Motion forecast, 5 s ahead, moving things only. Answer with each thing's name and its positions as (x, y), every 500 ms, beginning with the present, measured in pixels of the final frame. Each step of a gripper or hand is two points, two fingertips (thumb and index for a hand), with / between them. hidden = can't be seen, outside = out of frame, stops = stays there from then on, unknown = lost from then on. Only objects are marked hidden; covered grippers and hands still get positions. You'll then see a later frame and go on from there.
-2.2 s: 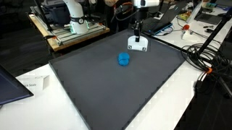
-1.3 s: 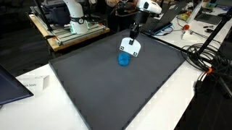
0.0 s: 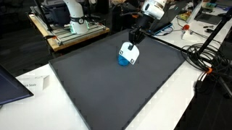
white dough scraper: (129, 53) (123, 50) (117, 46) (116, 50) (114, 52) (114, 52) (111, 51) (106, 47) (102, 45) (102, 44) (103, 44)
gripper: (130, 50)/(130, 50) (124, 47)/(124, 47) (118, 43)/(119, 43) (118, 47)/(118, 47) (116, 50)/(116, 50) (116, 50)/(116, 50) (114, 48)/(114, 49) (108, 44)/(109, 44) (102, 41)/(103, 41) (101, 41)/(102, 41) (101, 39)/(101, 39)

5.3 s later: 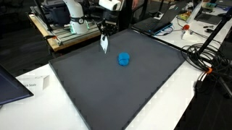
white dough scraper: (104, 43) (111, 46) (113, 47) (114, 44) (121, 40) (127, 44) (127, 50) (126, 53) (126, 54) (126, 55) (126, 56)
gripper: (104, 40)/(104, 40) (111, 43)/(111, 43) (113, 45)/(114, 45) (114, 41)/(114, 41) (121, 37)/(122, 37) (127, 41)/(127, 41) (127, 47)/(127, 47) (126, 50)/(126, 50) (125, 51)/(126, 51) (126, 52)/(126, 52) (125, 53)/(126, 53)

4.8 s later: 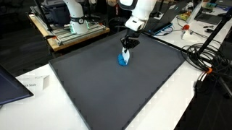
white dough scraper: (126, 56) (125, 57) (125, 57) (125, 58) (123, 57) (121, 55) (118, 53) (114, 49) (113, 43) (118, 36) (120, 37)
oblong blue dough piece: (121, 58) (121, 58) (120, 58) (120, 58) (119, 58) (118, 57) (116, 56) (113, 55) (110, 55) stops
gripper: (125, 53)/(126, 53) (125, 54)/(126, 54) (124, 54)/(125, 54) (124, 55)/(125, 55) (123, 55)/(124, 55) (121, 54)/(122, 54) (118, 52)/(118, 52) (113, 49)/(114, 49) (111, 40)/(111, 40) (118, 30)/(118, 30) (119, 34)/(119, 34)

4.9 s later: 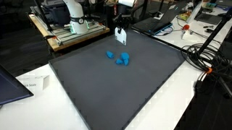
white dough scraper: (121, 36) (119, 40) (117, 45) (115, 48) (114, 50) (116, 51) (119, 50) (122, 49) (121, 47) (119, 46) (116, 45)
gripper: (119, 33)/(120, 33) (118, 36)/(119, 36) (117, 42)/(117, 42) (115, 45)/(115, 45) (115, 48)/(115, 48) (114, 48)/(114, 48) (119, 48)/(119, 49) (123, 48)/(123, 49) (122, 46)/(123, 46) (120, 44)/(120, 45) (118, 43)/(118, 44)

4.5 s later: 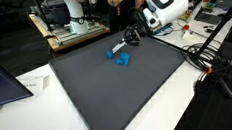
white dough scraper: (119, 46) (116, 45) (111, 44) (104, 42) (104, 39) (109, 37) (115, 35) (120, 38) (124, 39) (126, 38) (127, 38)
human hand: (136, 6)/(137, 9) outside outside outside outside outside (132, 6)/(132, 9) stops
gripper: (120, 44)/(120, 45) (118, 43)/(118, 44) (112, 41)/(113, 41) (105, 39)/(105, 39) (99, 35)/(99, 35) (103, 29)/(103, 29) (113, 31)/(113, 31) (119, 36)/(119, 36) (122, 37)/(122, 37) (124, 36)/(124, 36) (125, 35)/(126, 35)

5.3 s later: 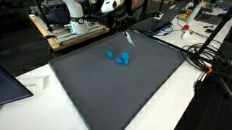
white dough scraper: (129, 38) (130, 45) (130, 53) (129, 58) (128, 61) (126, 59) (123, 52) (119, 45) (113, 43) (108, 42) (108, 42)
gripper: (127, 36)/(127, 36) (129, 41)/(129, 41) (129, 51)/(129, 50) (129, 54)/(130, 54) (127, 57)/(127, 57) (124, 54)/(124, 54) (120, 48)/(121, 48) (116, 41)/(116, 41) (109, 39)/(110, 39) (106, 38)/(106, 38) (107, 38)/(107, 38)

